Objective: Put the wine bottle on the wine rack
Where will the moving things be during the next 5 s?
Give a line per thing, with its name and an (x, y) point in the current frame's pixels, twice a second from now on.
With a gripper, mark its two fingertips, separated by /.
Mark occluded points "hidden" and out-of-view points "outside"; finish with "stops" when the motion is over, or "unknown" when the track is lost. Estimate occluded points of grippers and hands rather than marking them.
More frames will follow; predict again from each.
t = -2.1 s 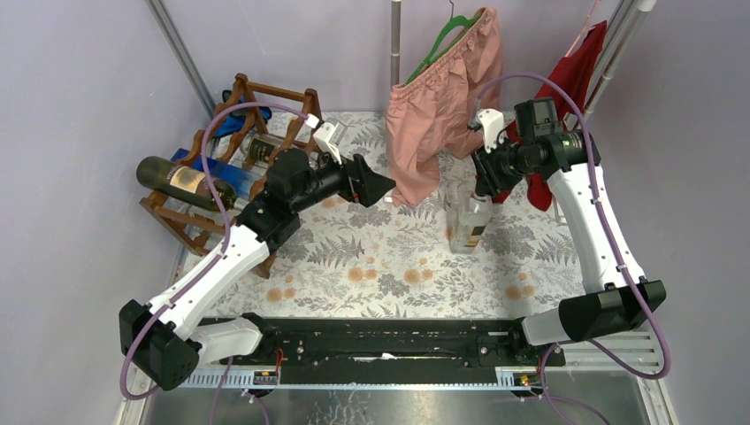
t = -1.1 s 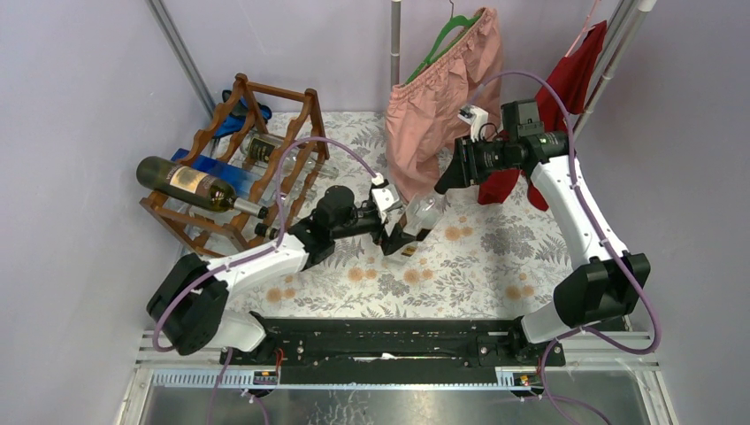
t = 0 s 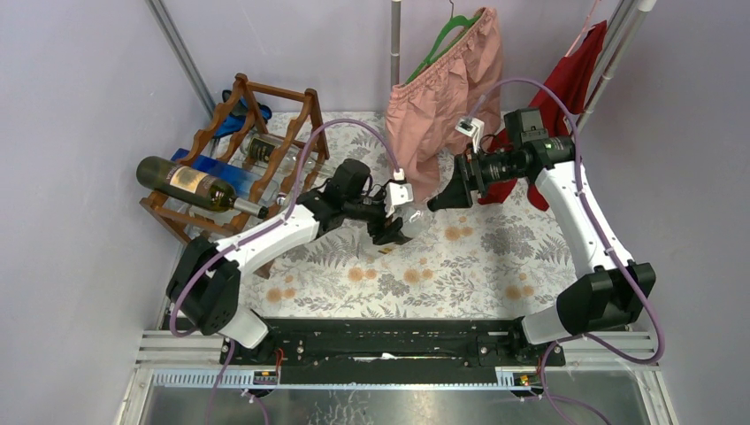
clear glass wine bottle: (404, 225) (395, 228) (392, 229) (390, 230) (390, 230) (390, 231) (390, 233) (388, 235) (387, 225) (383, 204) (383, 159)
robot's left gripper: (402, 214)/(405, 238) (397, 220)/(397, 244) (395, 216)/(393, 241) (395, 216)/(393, 241) (398, 215)/(397, 240) (396, 215)/(396, 240) (398, 204)/(399, 237) (400, 178)/(407, 217) (387, 171)/(402, 209) (365, 125)/(396, 159) (341, 103)/(380, 126)
robot's right gripper: (435, 205)/(445, 192) (433, 216)/(441, 209) (428, 231)/(435, 227) (426, 232)/(434, 230) (425, 230)/(431, 230) (425, 232)/(430, 231) (424, 228)/(428, 229) (425, 225)/(427, 226) (427, 215)/(429, 216) (427, 196)/(429, 199) (420, 157)/(422, 162)

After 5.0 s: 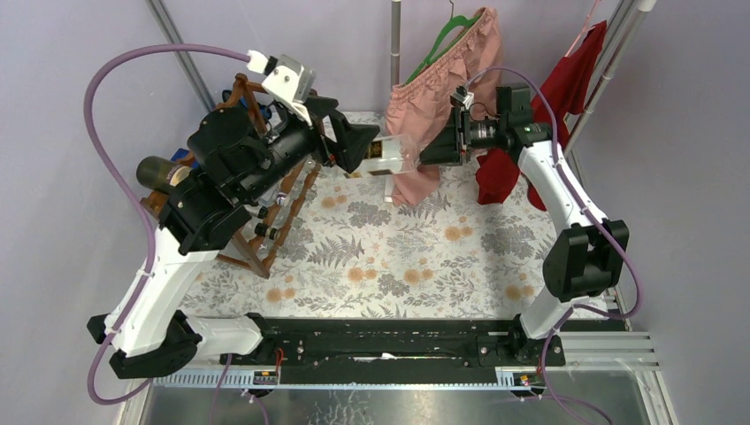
clear glass wine bottle: (383, 156) (355, 149) (322, 144) (294, 140) (272, 133) (259, 129) (253, 127) (249, 126) stops
robot's left gripper: (340, 102)/(380, 124) (321, 86)/(365, 103) (310, 83)/(355, 98) (298, 73)/(344, 88) (289, 73)/(337, 86) (281, 72)/(331, 85) (278, 76)/(329, 89) (273, 80)/(324, 92) (274, 80)/(325, 93) (275, 92)/(325, 105) (282, 90)/(332, 100)
robot's right gripper: (420, 156)/(421, 161) (399, 141)/(399, 146) (364, 140)/(365, 145) (331, 136)/(333, 141) (304, 137)/(307, 142) (292, 128)/(296, 133) (281, 129)/(285, 133) (277, 130)/(281, 134) (271, 131)/(276, 135) (267, 135)/(272, 138) (265, 134)/(272, 137)

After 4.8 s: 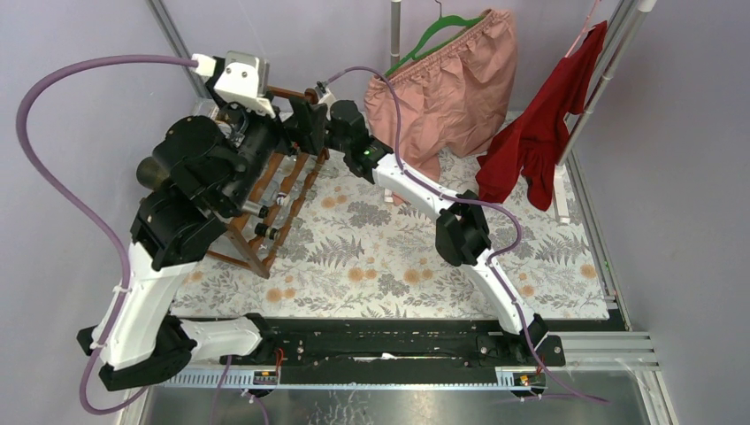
robot's left gripper: (277, 92)/(327, 104) (232, 90)/(272, 83) (232, 116)/(244, 111) (248, 138)/(263, 128) stops

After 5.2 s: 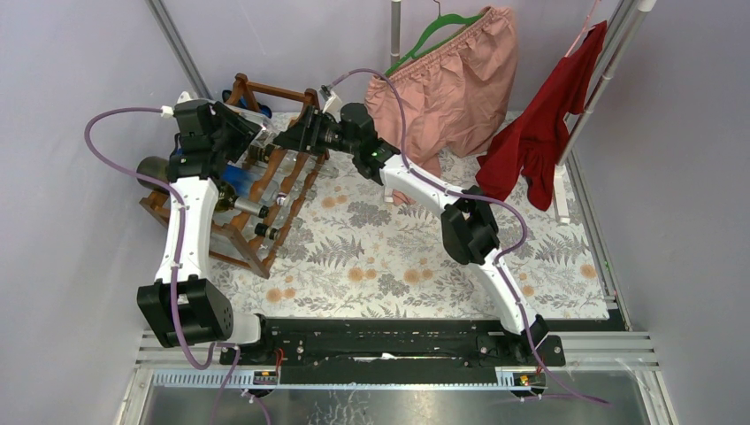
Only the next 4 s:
robot's left gripper: (245, 140)/(256, 125) (246, 142)/(256, 128) (238, 143)/(251, 126) (238, 142)/(252, 123) (229, 129)/(247, 112) (211, 83)/(242, 70) (235, 47)/(256, 41) (228, 39)/(253, 43) (223, 52)/(254, 57)
robot's right gripper: (274, 143)/(283, 146) (279, 152)/(289, 154) (280, 155)/(296, 156) (288, 167)/(304, 164) (299, 206)/(314, 195) (384, 152)/(401, 120) (474, 71)/(524, 50) (483, 61)/(535, 48) (482, 57)/(534, 44)

